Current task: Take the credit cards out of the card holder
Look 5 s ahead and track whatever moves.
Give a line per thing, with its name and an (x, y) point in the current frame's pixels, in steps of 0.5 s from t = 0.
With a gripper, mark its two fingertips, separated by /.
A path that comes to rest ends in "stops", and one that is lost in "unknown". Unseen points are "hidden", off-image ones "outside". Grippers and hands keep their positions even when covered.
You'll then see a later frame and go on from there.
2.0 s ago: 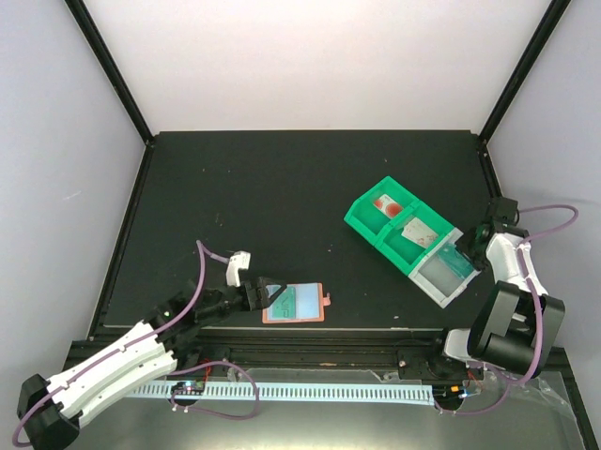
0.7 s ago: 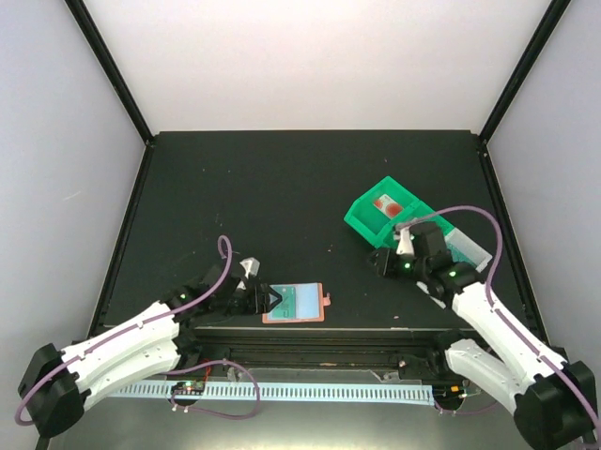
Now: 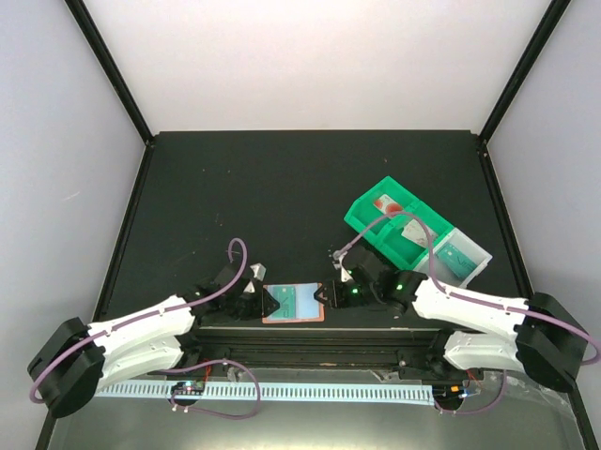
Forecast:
teal VIP card: (284, 303) (286, 303) (286, 303) (286, 303) (286, 303) (286, 303) (286, 303) (287, 303) (289, 303) (291, 303) (296, 300)
right gripper: (314, 293)/(314, 297) (303, 298)/(303, 301) (299, 298)/(299, 301) (295, 298)/(295, 301) (295, 299)/(295, 302) (294, 299)/(294, 302) (294, 298)/(294, 302) (294, 299)/(294, 302) (296, 300)/(296, 302) (297, 300)/(297, 303) (302, 297)/(302, 300)

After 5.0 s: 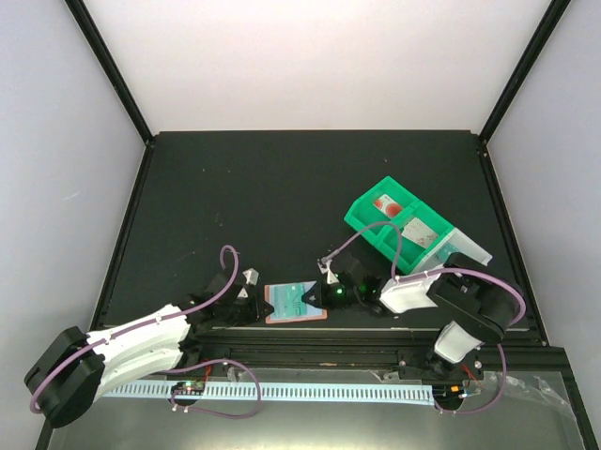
teal VIP card: (295, 300) (304, 296) (310, 293) (308, 286) (300, 293) (298, 300) (295, 296) (285, 276) (278, 260) stops
left gripper: (274, 307)/(274, 310) (273, 308)/(273, 311) (273, 308)/(273, 311) (279, 296)/(279, 299) (283, 288)/(283, 291) (284, 289)/(284, 292) (281, 287)/(281, 290) (271, 272)/(271, 275) (261, 257)/(263, 260) (259, 255)/(261, 257) (256, 253)/(258, 256)
right gripper: (301, 297)/(301, 300) (310, 292)/(310, 295) (315, 291)/(315, 293) (313, 283)/(313, 286) (306, 287)/(306, 290) (304, 294)/(304, 298) (303, 292)/(303, 295) (298, 278)/(298, 281) (288, 269)/(288, 272) stops

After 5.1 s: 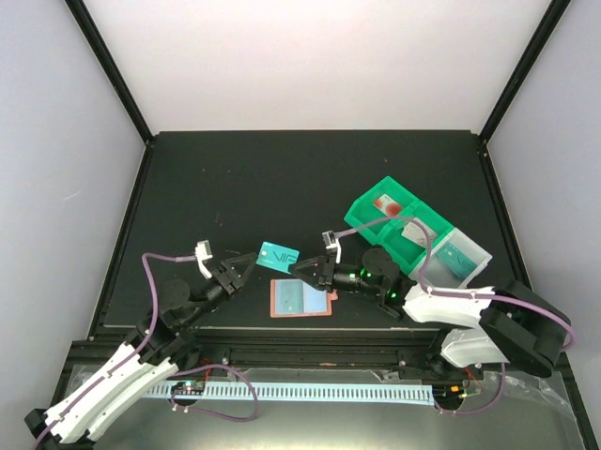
teal VIP card: (278, 258) (302, 251) (349, 240) (404, 236) (439, 247) (452, 260) stops
left gripper: (255, 252)/(257, 256) (258, 258)/(261, 263) (257, 266)/(260, 271) (255, 271)/(258, 277) stops
right gripper: (288, 267)/(288, 270) (311, 261)/(311, 264) (355, 249)/(355, 252) (404, 245)/(404, 249) (434, 251)/(434, 254) (443, 253)/(444, 255) (445, 251)/(446, 254) (445, 248)/(446, 251) (446, 245)/(448, 250) (448, 243)/(451, 249) (451, 241)/(455, 247)

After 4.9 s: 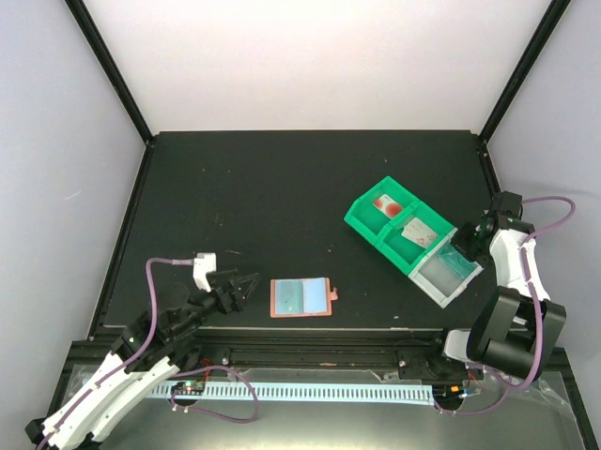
pink card holder: (301, 297) (301, 297) (301, 297) (301, 297) (301, 297) (301, 297) (301, 297) (301, 297) (291, 301) stops
teal VIP card: (291, 297) (291, 297) (291, 297) (291, 297) (291, 297) (291, 297) (291, 297) (291, 297) (282, 300) stops
left gripper: (258, 274)/(259, 278) (256, 271)/(259, 278) (256, 272)/(258, 278) (257, 274)/(259, 279) (258, 273)/(259, 279) (278, 284)/(278, 287) (285, 288)/(285, 291) (280, 284)/(280, 288) (285, 288)/(285, 291) (286, 291)/(286, 294) (286, 293)/(286, 296)
right gripper: (451, 241)/(454, 247) (454, 240)/(458, 247) (457, 241)/(460, 248) (454, 236)/(457, 244) (420, 228)/(421, 237) (364, 255)/(365, 263) (336, 279)/(336, 285) (321, 285)/(322, 290) (310, 289)/(311, 294) stops

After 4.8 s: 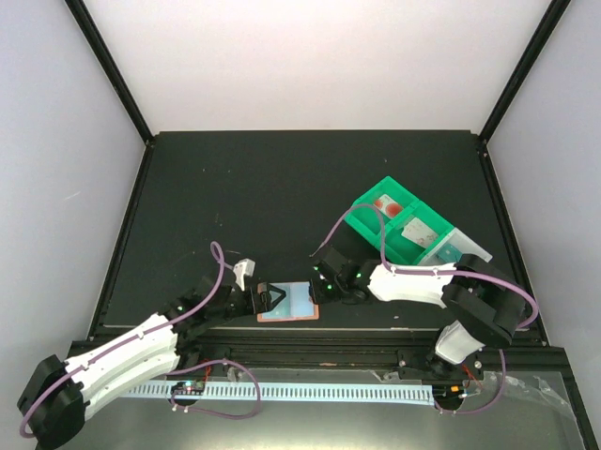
left gripper: (285, 292)/(285, 295) (288, 294)/(288, 297) (293, 295)/(293, 298) (291, 295)/(291, 297) (280, 295)/(280, 298) (271, 300)/(271, 304) (274, 303)/(274, 306) stops
right gripper: (310, 290)/(311, 294) (310, 291)/(311, 295) (309, 291)/(310, 295) (312, 290)/(313, 295) (310, 283)/(312, 288) (297, 291)/(298, 296) (311, 288)/(313, 294) (302, 285)/(303, 290) (292, 294)/(293, 298) stops

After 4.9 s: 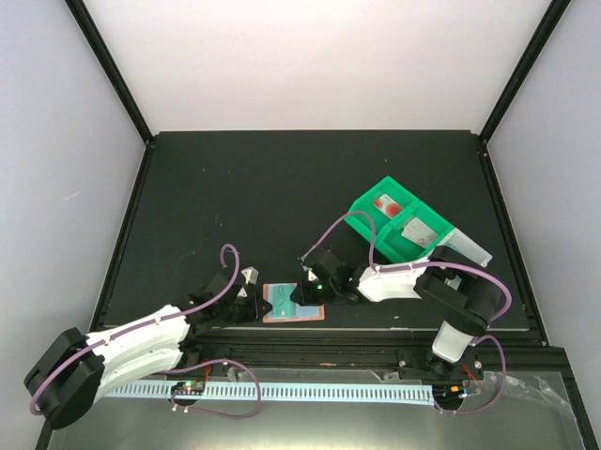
teal VIP card: (284, 301) (284, 301) (285, 301) (289, 301) (296, 300) (301, 293) (296, 286) (291, 279) (288, 280) (289, 289) (292, 300)
left gripper: (272, 306)/(272, 308) (272, 306)/(272, 308) (272, 306)/(272, 308) (271, 306)/(271, 308) (270, 306)/(270, 308) (274, 301)/(274, 305) (279, 291)/(279, 294) (284, 281)/(284, 284) (282, 279)/(282, 281) (284, 286)/(284, 290) (286, 296)/(286, 300)
right gripper: (290, 296)/(291, 300) (291, 296)/(292, 300) (292, 297)/(292, 300) (295, 297)/(295, 300) (302, 296)/(302, 299) (307, 289)/(307, 292) (304, 283)/(304, 286) (300, 276)/(300, 279) (298, 278)/(298, 281) (307, 267)/(307, 272) (306, 280)/(306, 284)

